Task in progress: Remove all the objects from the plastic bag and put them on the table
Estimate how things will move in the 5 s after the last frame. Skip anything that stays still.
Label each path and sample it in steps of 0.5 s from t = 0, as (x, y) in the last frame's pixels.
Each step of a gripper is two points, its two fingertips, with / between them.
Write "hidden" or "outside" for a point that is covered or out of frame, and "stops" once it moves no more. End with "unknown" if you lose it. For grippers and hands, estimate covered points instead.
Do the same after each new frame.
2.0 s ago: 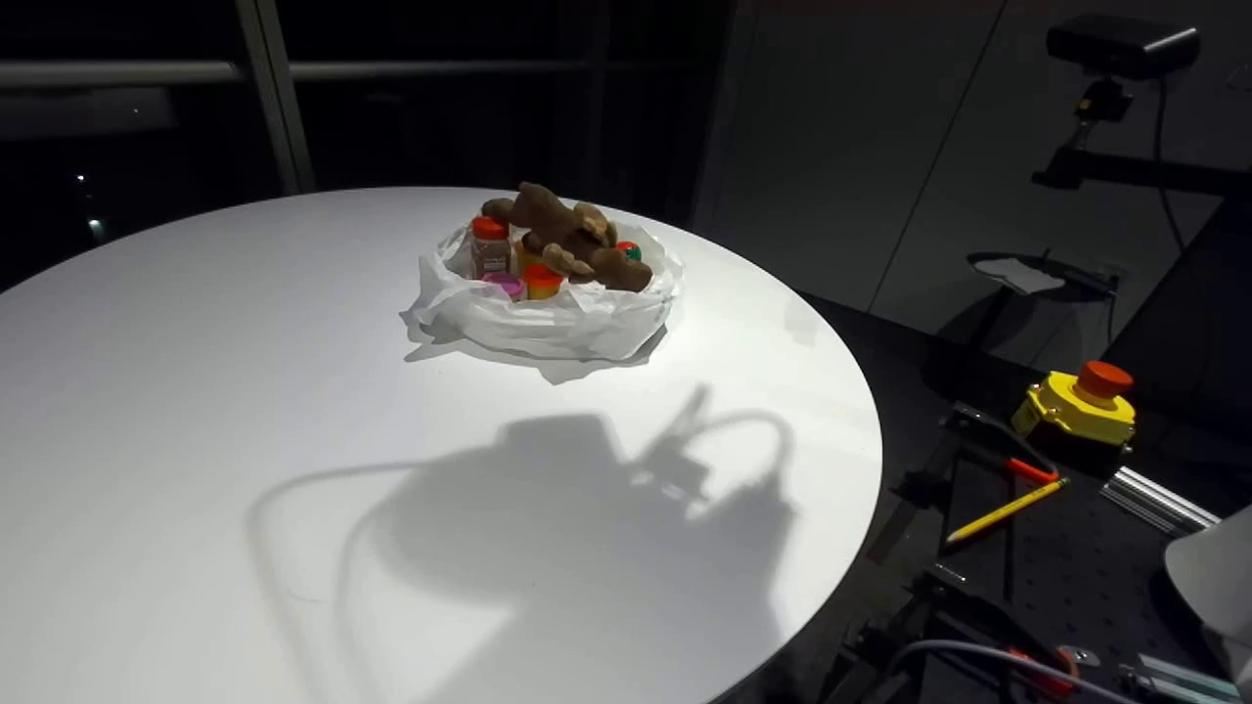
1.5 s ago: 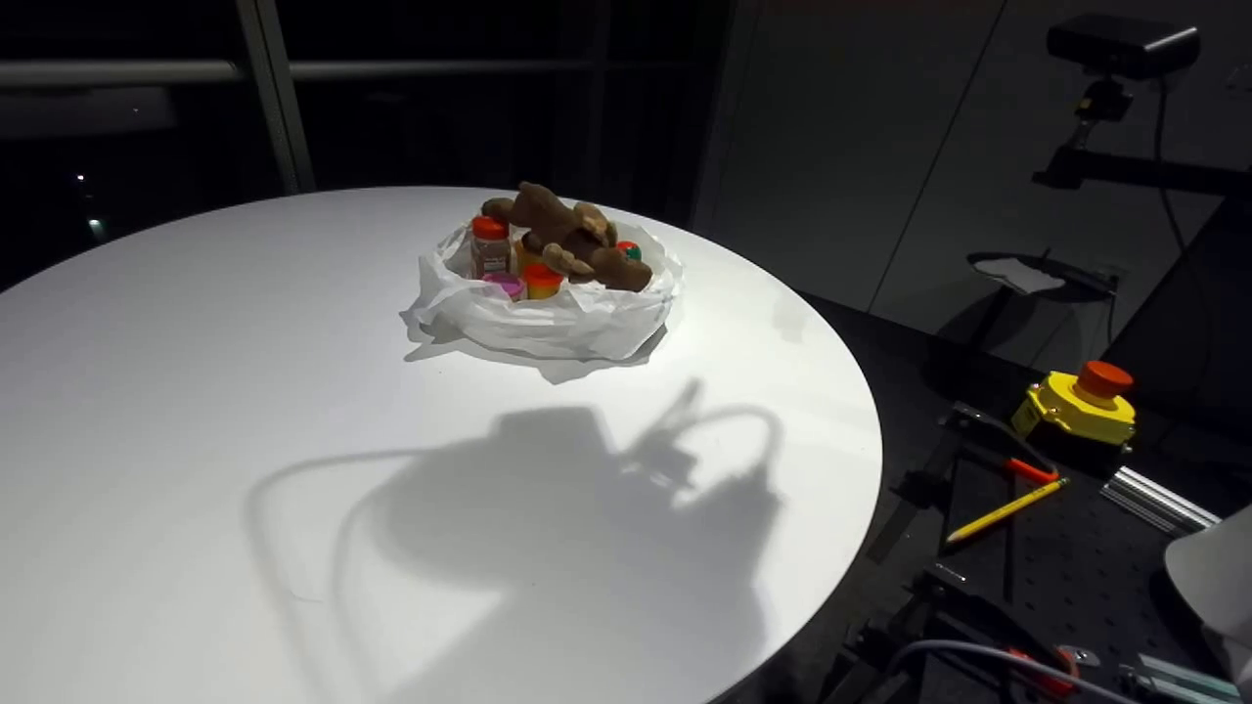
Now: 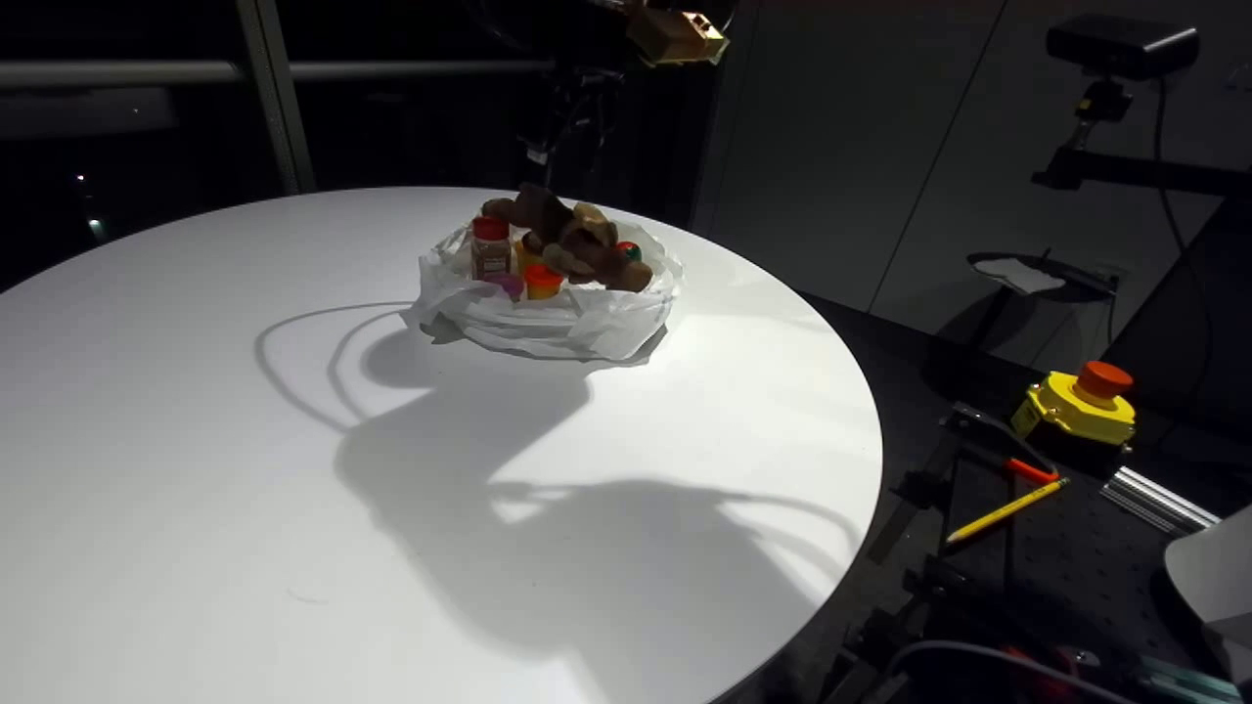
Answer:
brown plush moose: (565, 239) (565, 239) (572, 241) (550, 235) (508, 222) (506, 274) (504, 377) (467, 424) (454, 434) stops
gripper: (582, 168)/(541, 186) (563, 179)/(523, 200) (546, 199)/(528, 207) (525, 162)/(520, 164) (444, 62)/(436, 63) (461, 222)/(455, 226) (460, 325)/(455, 331) (405, 342)/(378, 361) (446, 195)/(364, 205) (544, 183)/(475, 186) (550, 220)/(487, 228)

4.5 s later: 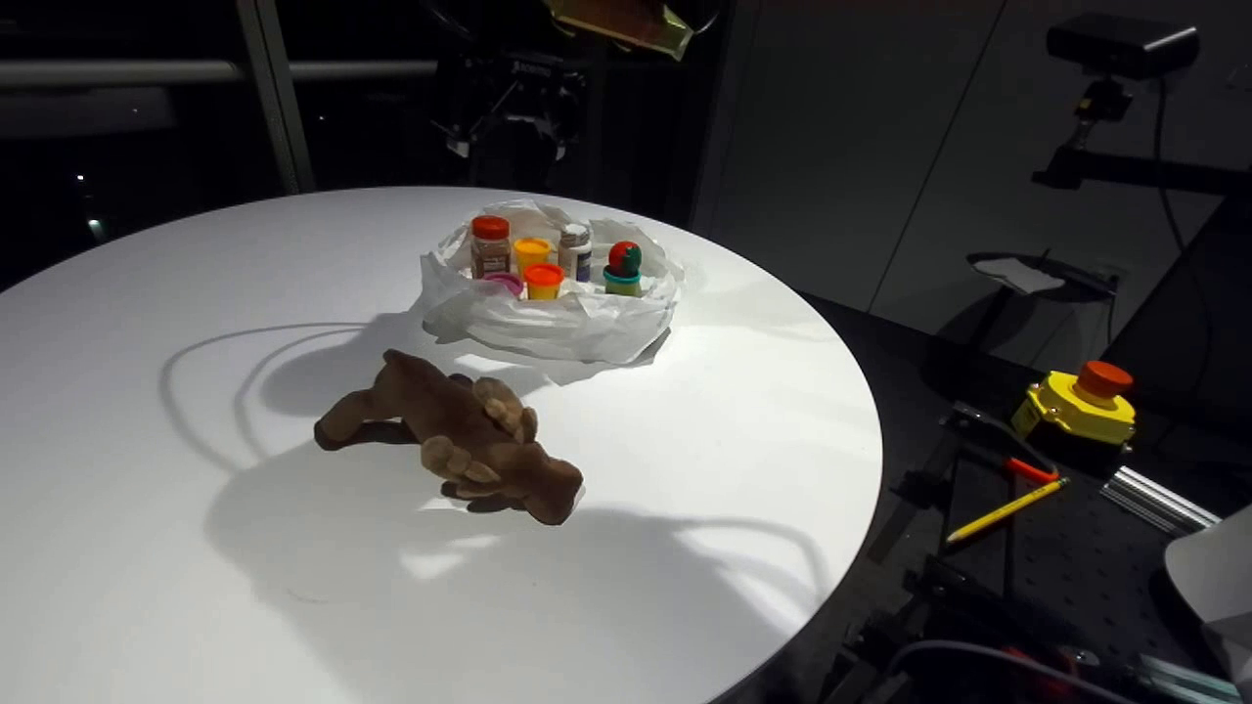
spice jar with red cap: (491, 254) (491, 254) (491, 254) (492, 253) (496, 248) (502, 241) (519, 233) (535, 253) (543, 320) (542, 352) (543, 358)
gripper: (540, 180)/(469, 183) (552, 219)/(489, 227) (528, 216)/(467, 227) (507, 229)/(463, 237) (508, 215)/(478, 220) (498, 189)/(465, 192) (496, 121)/(455, 124) (545, 205)/(507, 215) (547, 269)/(516, 283) (542, 297)/(506, 315) (530, 209)/(460, 220)

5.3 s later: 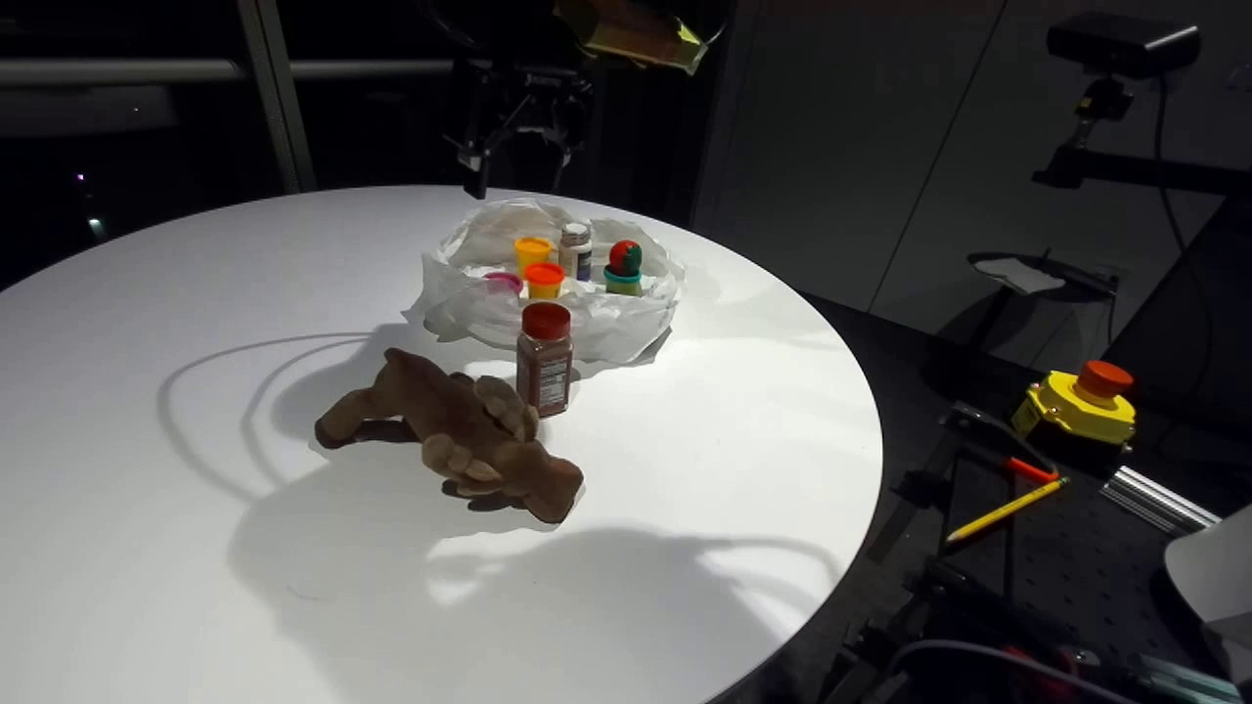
yellow tub with red-orange lid: (544, 286) (544, 286) (544, 286) (544, 286) (544, 286) (544, 286) (544, 286) (544, 286) (544, 285) (542, 279) (535, 255)
gripper: (544, 188)/(478, 196) (589, 179)/(537, 193) (570, 223)/(523, 236) (560, 262)/(513, 279) (552, 256)/(505, 272) (554, 254)/(509, 272) (574, 247)/(535, 267) (585, 264)/(553, 285) (569, 269)/(538, 290) (550, 276)/(531, 288) (541, 236)/(516, 245)

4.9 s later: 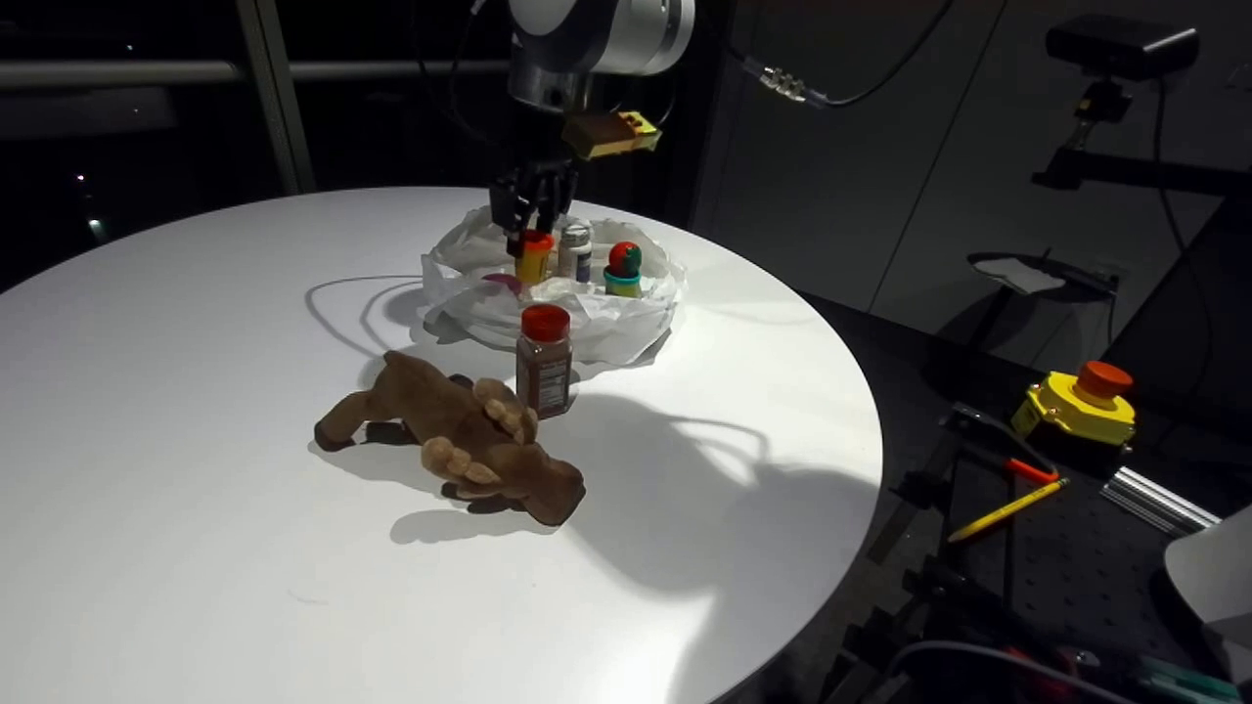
yellow tub with red-orange lid: (532, 258) (554, 236) (629, 317) (668, 362) (680, 379) stops
gripper: (541, 244)/(517, 254) (564, 220)/(534, 228) (635, 299)/(606, 316) (684, 361)/(659, 381) (685, 353)/(649, 382) (637, 242)/(581, 261) (637, 213)/(581, 228) (638, 237)/(586, 253) (633, 260)/(597, 272) (614, 253)/(607, 256) (613, 247)/(593, 253)

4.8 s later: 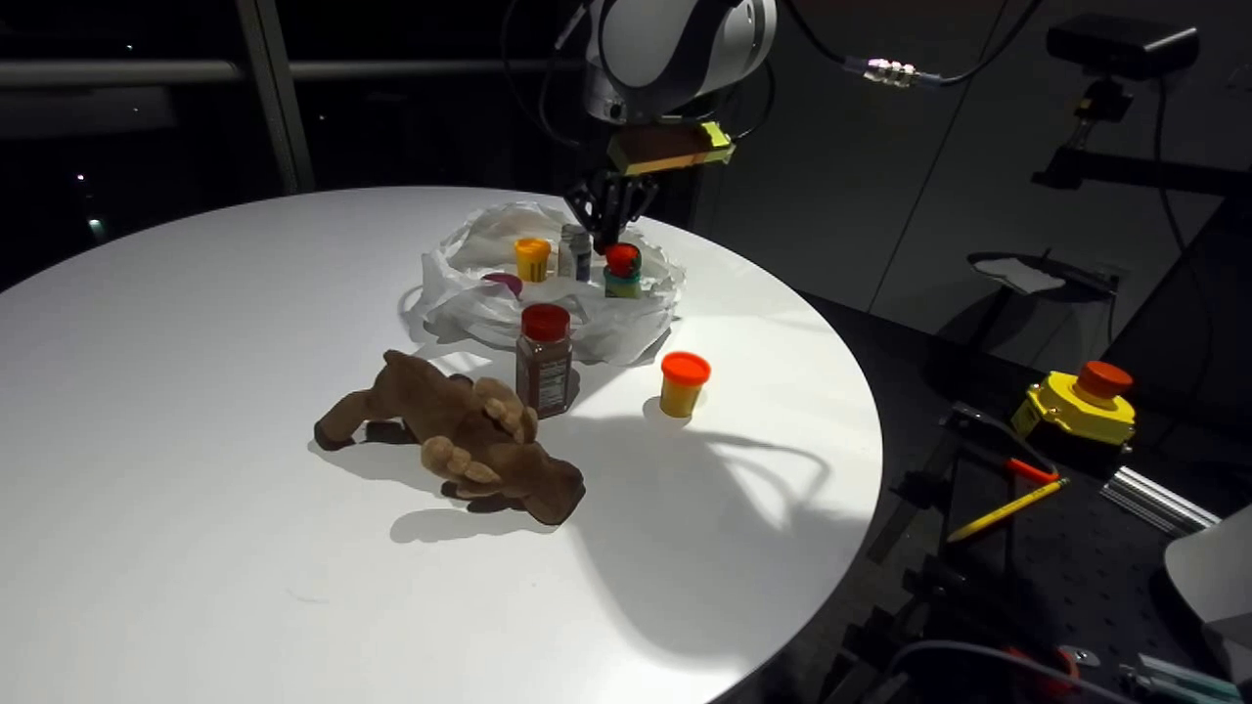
red toy strawberry: (622, 260) (628, 258) (628, 258) (628, 258) (623, 258) (628, 294) (634, 336) (650, 369) (676, 393) (702, 417) (701, 454)
gripper: (610, 249)/(600, 251) (621, 239)/(583, 249) (647, 234)/(592, 249) (655, 253)/(607, 266) (643, 260)/(615, 267) (637, 249)/(607, 256) (655, 302)/(623, 315) (660, 388)/(633, 408) (662, 408)/(634, 435) (649, 325)/(599, 349) (643, 232)/(587, 238)

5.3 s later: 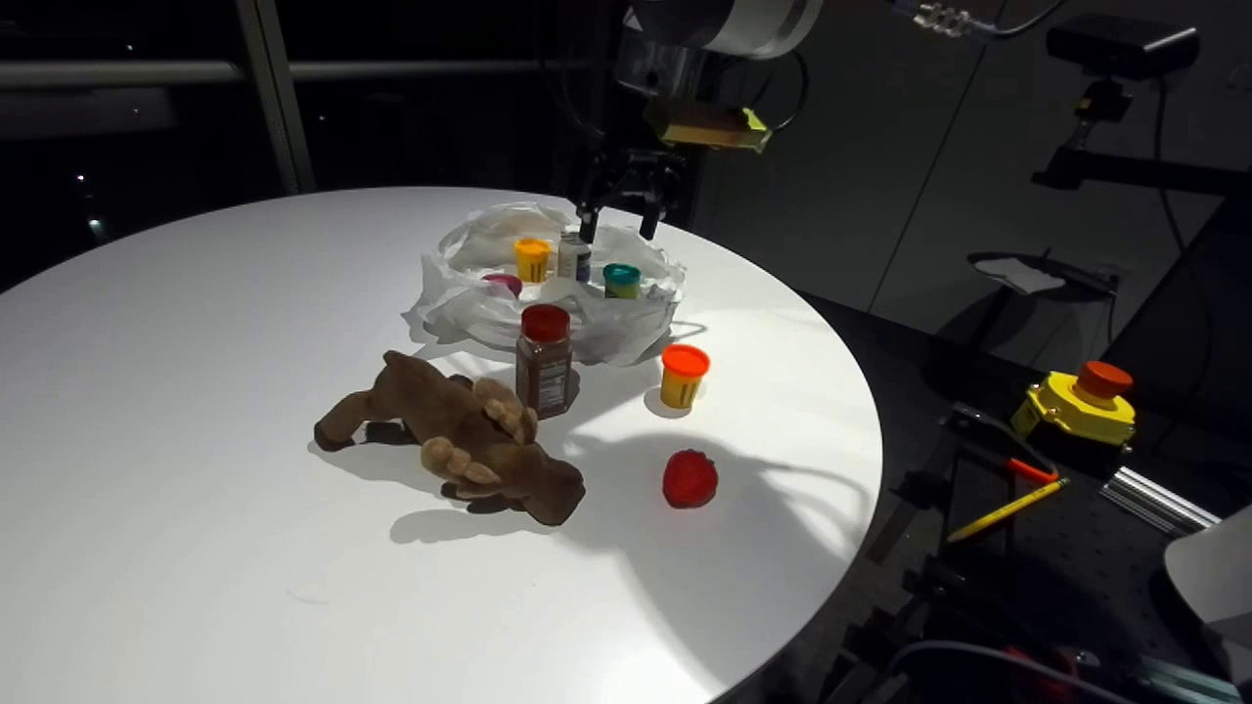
red toy strawberry: (689, 479) (711, 488) (748, 475) (732, 477) (737, 476) (716, 470) (722, 475) (738, 487) (731, 485) stops
yellow tub with teal lid: (622, 286) (622, 286) (615, 282) (608, 251) (625, 224) (688, 254) (722, 308) (734, 328) stops
gripper: (644, 236)/(589, 241) (641, 274)/(588, 282) (626, 281)/(592, 287) (611, 251)/(584, 254) (629, 209)/(600, 212) (702, 254)/(674, 257) (723, 314)/(699, 316) (719, 329)/(696, 332) (701, 289)/(672, 297) (671, 193)/(618, 199) (623, 204)/(568, 211)

